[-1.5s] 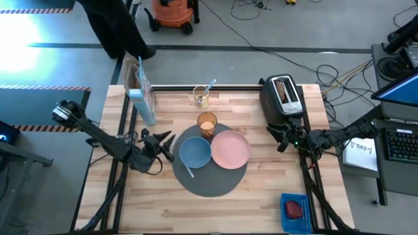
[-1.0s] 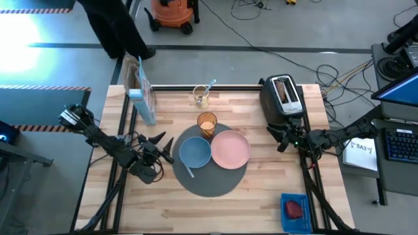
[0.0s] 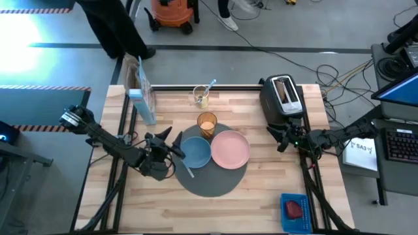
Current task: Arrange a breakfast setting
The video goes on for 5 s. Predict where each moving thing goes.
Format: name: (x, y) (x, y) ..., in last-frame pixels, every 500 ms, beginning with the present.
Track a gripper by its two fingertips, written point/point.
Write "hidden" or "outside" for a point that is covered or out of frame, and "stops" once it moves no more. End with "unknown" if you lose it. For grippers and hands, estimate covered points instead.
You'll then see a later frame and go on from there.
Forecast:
robot's left gripper: (173, 127)/(182, 132) (167, 124)/(176, 129) (170, 115)/(179, 119) (166, 121)/(175, 122) (158, 128)/(167, 128) (145, 127)/(155, 126) (142, 124)/(154, 122) (141, 120)/(153, 117) (140, 115)/(152, 112) (145, 113)/(151, 111) (146, 113)/(151, 112)

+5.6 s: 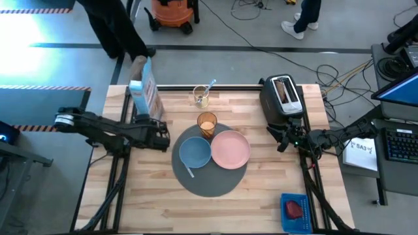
light blue cereal bag: (146, 93) (148, 107) (151, 122) (152, 137) (152, 154) (156, 168) (158, 172) (160, 175) stops
robot's left gripper: (148, 120)/(152, 120) (144, 134)/(149, 135) (142, 152)/(146, 153) (141, 170)/(146, 171) (139, 187)/(143, 188) (139, 198)/(143, 201) (135, 198)/(139, 201) (135, 199)/(139, 203) (135, 196)/(139, 199) (137, 189)/(141, 193) (137, 186)/(141, 189)

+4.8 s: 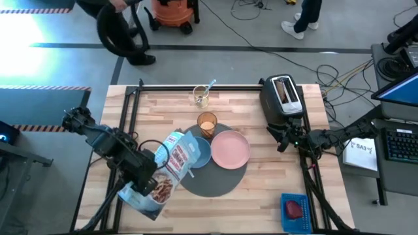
light blue cereal bag: (160, 176) (161, 176) (162, 176) (164, 174) (164, 173) (164, 172) (165, 172) (166, 170) (168, 168) (166, 169) (165, 171)
robot's left gripper: (137, 187)/(141, 191) (140, 184)/(144, 187) (141, 183)/(145, 185) (142, 181)/(147, 183) (143, 180)/(147, 182) (143, 180)/(148, 182) (145, 178)/(149, 180) (147, 176)/(151, 177) stops

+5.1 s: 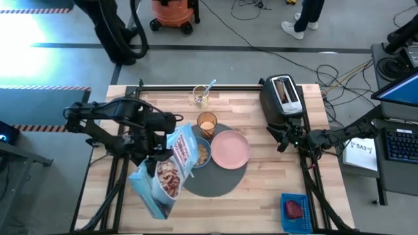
light blue cereal bag: (165, 171) (166, 167) (168, 168) (169, 166) (169, 166) (170, 165) (167, 168) (167, 167) (169, 166) (170, 163) (164, 153)
robot's left gripper: (147, 175)/(152, 176) (149, 173)/(154, 174) (152, 172)/(157, 173) (154, 171)/(159, 171) (154, 170)/(159, 170) (155, 169)/(161, 170) (150, 176)/(155, 177) (146, 180)/(151, 183) (146, 184)/(150, 188) (147, 186)/(151, 189) (145, 176)/(149, 179)

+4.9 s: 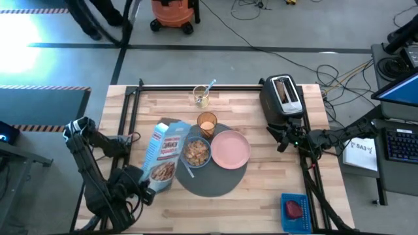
light blue cereal bag: (164, 156) (163, 142) (159, 137) (155, 133) (154, 135) (158, 136) (160, 133) (162, 128) (160, 121) (152, 110) (146, 103)
round gray placemat: (209, 159) (209, 159) (205, 158) (201, 157) stops
blue bowl: (195, 152) (197, 151) (193, 148) (190, 145) (190, 144) stops
pink plate: (231, 149) (231, 149) (227, 152) (223, 154) stops
pale blue spoon: (188, 168) (188, 168) (183, 163) (178, 158) (177, 156) (177, 154) stops
robot's left gripper: (145, 179)/(149, 182) (147, 166)/(151, 168) (145, 162)/(149, 165) (144, 153)/(149, 154) (151, 160)/(156, 161) (154, 159)/(159, 160) (156, 156)/(160, 157) (159, 154)/(162, 154) (157, 144)/(159, 144) (148, 129)/(149, 130) (151, 126)/(153, 125)

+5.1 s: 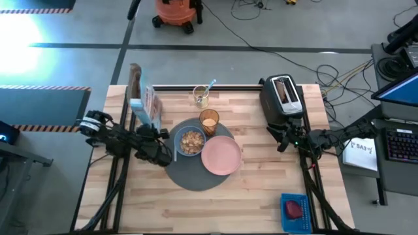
light blue cereal bag: (146, 102) (146, 102) (143, 102) (136, 100) stops
robot's left gripper: (151, 124)/(153, 124) (152, 123)/(154, 122) (148, 123)/(152, 122) (143, 121)/(147, 120) (141, 124)/(148, 121) (141, 132)/(149, 129) (149, 145)/(158, 145) (182, 148)/(189, 155) (187, 133)/(194, 140) (181, 134)/(184, 143) (176, 129)/(179, 138)

